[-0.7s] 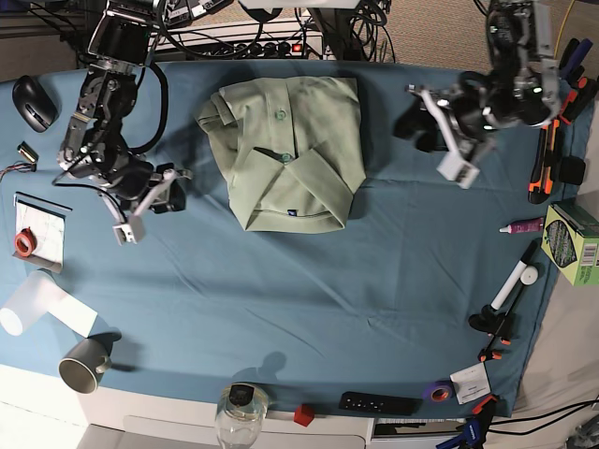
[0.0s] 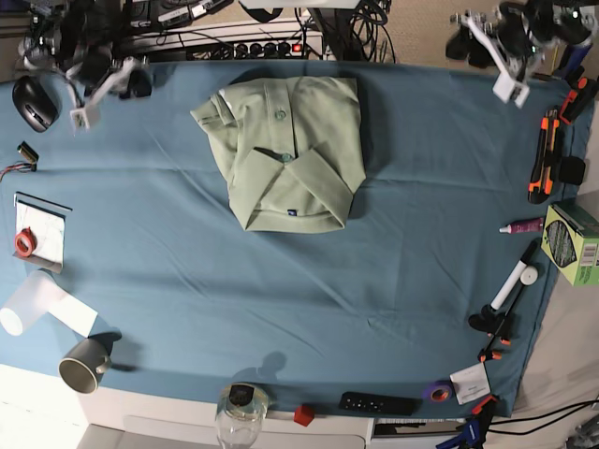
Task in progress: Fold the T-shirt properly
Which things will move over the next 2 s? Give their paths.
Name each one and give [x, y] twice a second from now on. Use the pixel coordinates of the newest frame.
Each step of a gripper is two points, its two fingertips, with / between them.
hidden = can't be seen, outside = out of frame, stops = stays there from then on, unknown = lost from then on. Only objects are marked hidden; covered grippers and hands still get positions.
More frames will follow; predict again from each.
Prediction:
robot's left gripper: [470, 64]/[449, 57] [466, 1]/outside outside [430, 13]/[412, 8] [386, 7]/[375, 4]
robot's right gripper: [151, 81]/[139, 83] [169, 9]/[157, 10] outside [215, 16]/[203, 14] [240, 4]/[235, 3]

